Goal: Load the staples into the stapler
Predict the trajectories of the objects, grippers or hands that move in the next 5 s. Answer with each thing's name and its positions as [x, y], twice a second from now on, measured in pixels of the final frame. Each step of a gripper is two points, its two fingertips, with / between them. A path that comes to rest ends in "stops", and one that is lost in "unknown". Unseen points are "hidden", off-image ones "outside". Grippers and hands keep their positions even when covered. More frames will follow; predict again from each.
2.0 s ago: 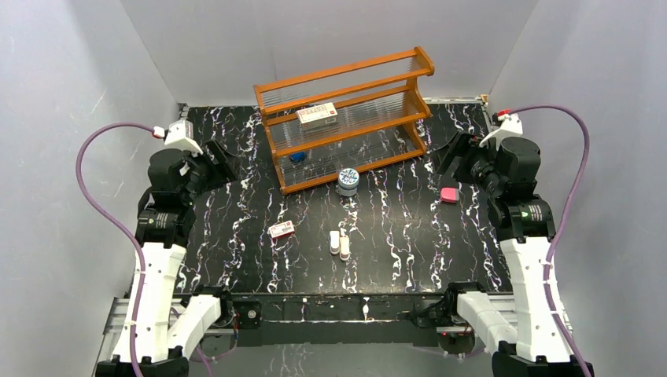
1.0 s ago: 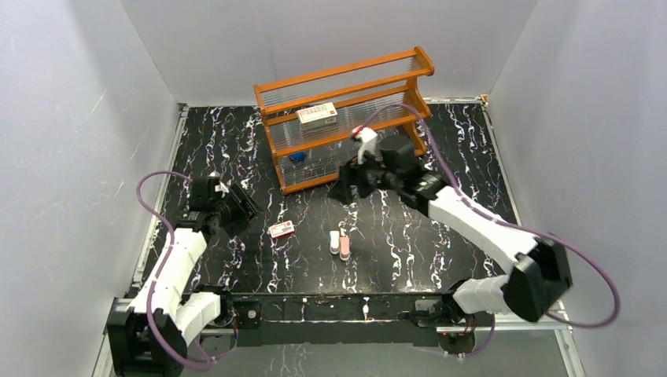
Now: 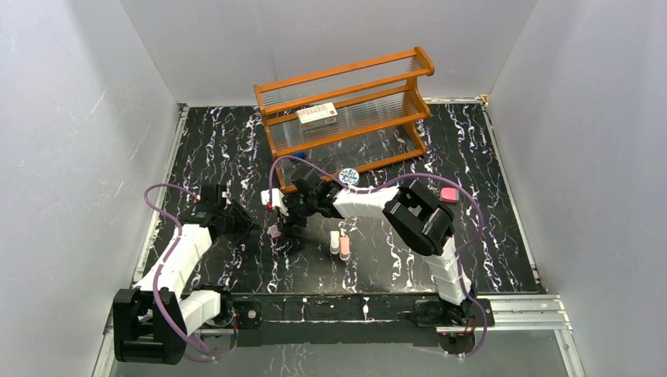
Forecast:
robot's left gripper: [253, 236]/[261, 228] [259, 236]/[266, 228] [271, 238]/[275, 233] [270, 231]/[274, 227] [275, 232]/[278, 228] [275, 234]/[278, 229] [274, 234]/[277, 231] [273, 233]/[276, 230] [272, 231]/[274, 230] [270, 230]/[271, 229] [257, 229]/[261, 224]
robot's right gripper: [280, 237]/[277, 217] [279, 235]/[277, 222] [279, 235]/[277, 225] [279, 235]/[277, 225] [279, 236]/[278, 225] [281, 240]/[279, 219] [300, 230]/[298, 213] [299, 232]/[296, 218] [297, 231]/[296, 221] [304, 227]/[303, 217] [317, 225]/[316, 207]

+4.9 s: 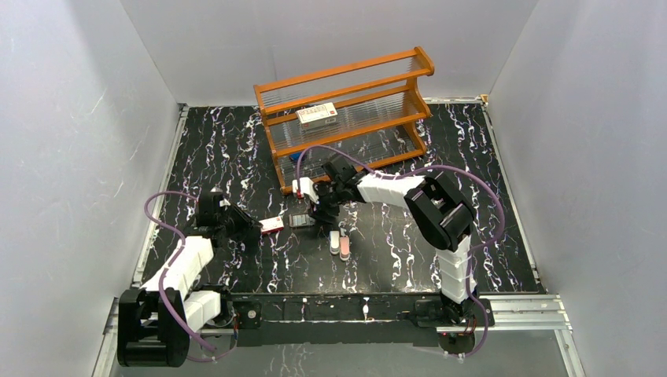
robot's left gripper: [259, 227]/[261, 224] [251, 223]/[266, 208] [283, 227]/[302, 217] [287, 232]/[303, 222] [286, 234]/[304, 223] [290, 234]/[304, 224] [301, 251]/[314, 242] [322, 259]/[334, 254] [340, 248]/[348, 245] [342, 247]/[348, 245] [346, 247]/[348, 246]
robot's right gripper: [316, 225]/[314, 209] [322, 192]/[335, 175] [339, 230]/[366, 224] [340, 253]/[360, 249] [338, 256]/[362, 252] [350, 254]/[360, 253] [350, 252]/[357, 251] [357, 245]/[364, 246] [352, 243]/[358, 245] stops

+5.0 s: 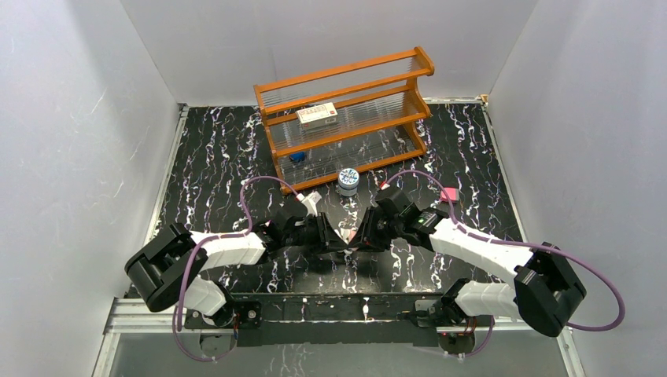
pink mini stapler: [349, 237] [354, 231] [357, 229] [362, 228] [365, 222] [365, 222] [364, 224] [373, 222] [381, 220] stops
robot's left gripper: [345, 247]/[348, 246] [348, 241]/[349, 240] [348, 238]/[349, 238] [351, 238]/[352, 238] [352, 235]/[354, 235] [355, 232]/[357, 232] [358, 230]/[360, 230] [350, 229]/[359, 227] [328, 216]/[342, 213] [314, 232]/[331, 228] [303, 243]/[326, 236]
robot's right gripper: [350, 245]/[355, 247] [353, 239]/[358, 242] [363, 230]/[368, 233] [373, 219]/[377, 222] [368, 209]/[385, 220] [366, 208]/[384, 220] [361, 214]/[369, 219] [369, 211]/[376, 214] [379, 214]/[387, 215] [375, 217]/[390, 217] [351, 226]/[372, 224]

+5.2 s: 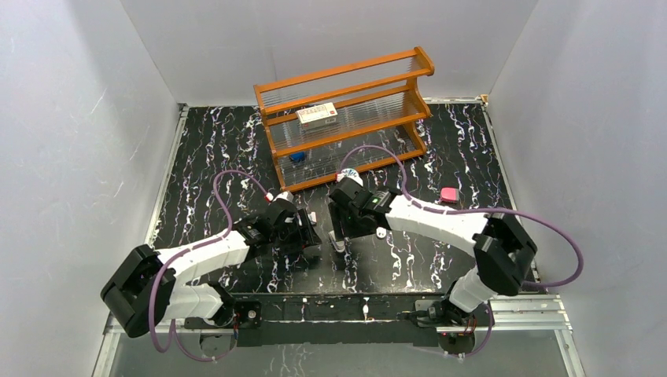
robot's left gripper: [303, 246]/[320, 240] [313, 246]/[323, 242] [326, 248]/[333, 246] [331, 246]/[333, 246] [333, 246]/[335, 245] [337, 247]/[339, 246] [337, 246]/[339, 246] [337, 248]/[340, 247] [335, 247]/[340, 245] [289, 214]/[308, 208] [236, 191]/[260, 182]
robot's right gripper: [338, 238]/[357, 234] [338, 245]/[343, 243] [333, 243]/[339, 242] [334, 244]/[340, 244] [344, 232]/[350, 233] [348, 227]/[354, 227] [346, 212]/[352, 213] [340, 211]/[357, 213] [343, 209]/[363, 211] [334, 201]/[347, 199] [308, 206]/[315, 205]

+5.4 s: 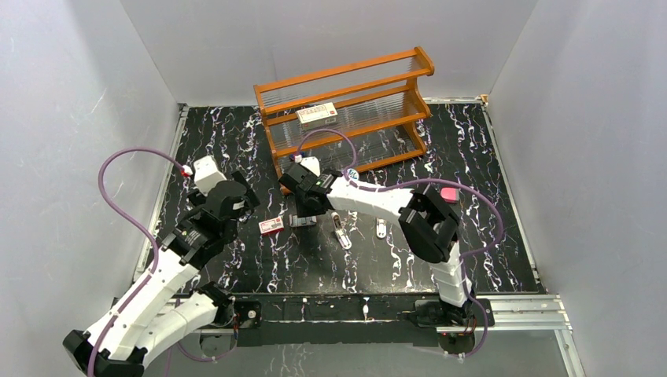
robot's left gripper: [220, 200]/[247, 187] [215, 203]/[243, 189] [216, 204]/[244, 190] [216, 204]/[245, 190] [216, 204]/[245, 190] [216, 204]/[245, 190] [218, 204]/[247, 190] [238, 203]/[268, 190] [263, 207]/[290, 194] [267, 210]/[293, 198] [267, 215]/[292, 202]
robot's right gripper: [304, 213]/[312, 212] [298, 215]/[305, 214] [299, 217]/[307, 215] [298, 216]/[305, 215] [302, 217]/[309, 216] [303, 217]/[306, 217] [298, 202]/[302, 201] [340, 219]/[344, 218] [341, 230]/[345, 228] stops

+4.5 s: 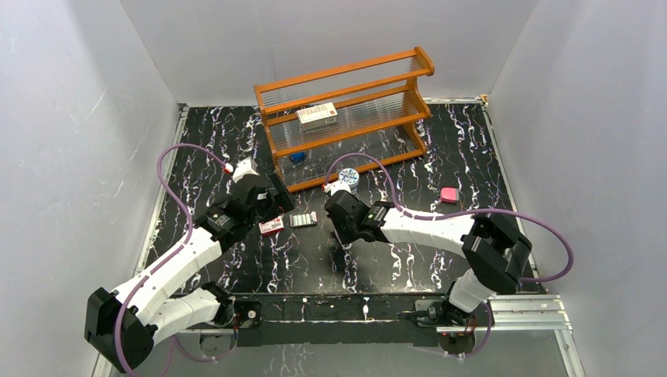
robot's left gripper: [267, 210]/[293, 198] [267, 215]/[293, 201] [268, 219]/[294, 205] [269, 219]/[295, 206] [270, 223]/[295, 209] stops

